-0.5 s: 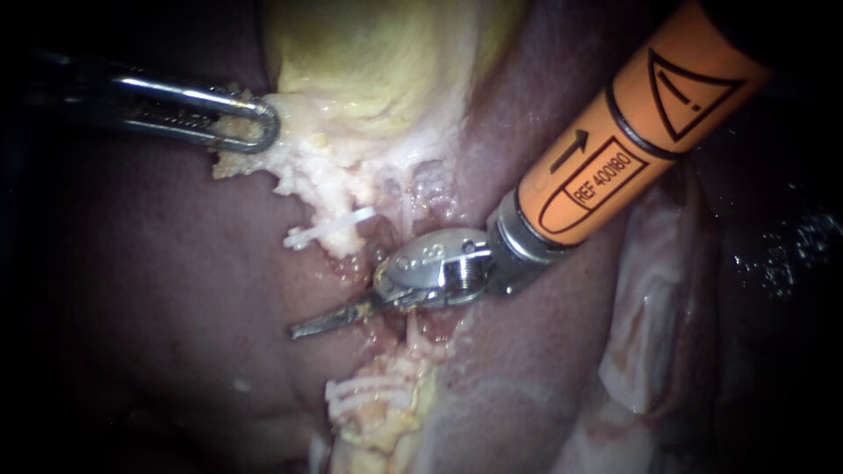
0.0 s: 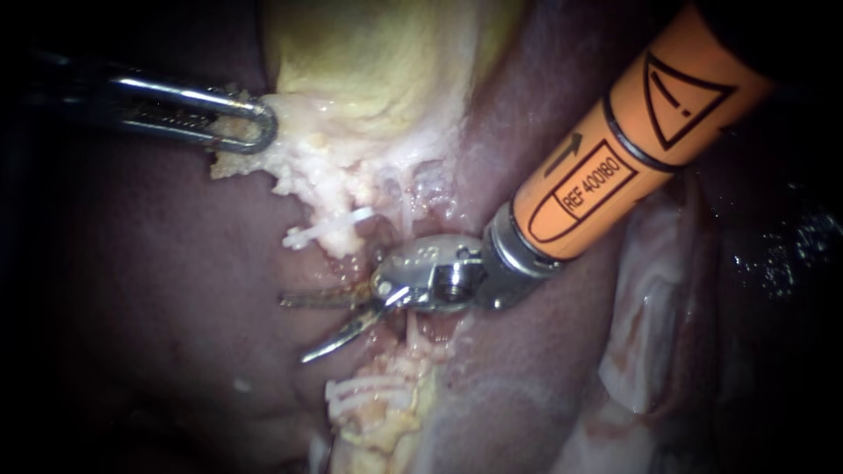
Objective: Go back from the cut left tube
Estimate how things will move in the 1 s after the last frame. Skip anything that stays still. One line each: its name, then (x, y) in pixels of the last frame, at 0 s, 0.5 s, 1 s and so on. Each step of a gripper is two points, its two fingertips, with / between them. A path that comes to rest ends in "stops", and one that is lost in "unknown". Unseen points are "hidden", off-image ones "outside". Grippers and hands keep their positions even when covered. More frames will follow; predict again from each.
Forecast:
right gripper (curved scissors): (279, 302)/(302, 359) (420, 283)/(425, 354) (528, 228)/(528, 302)

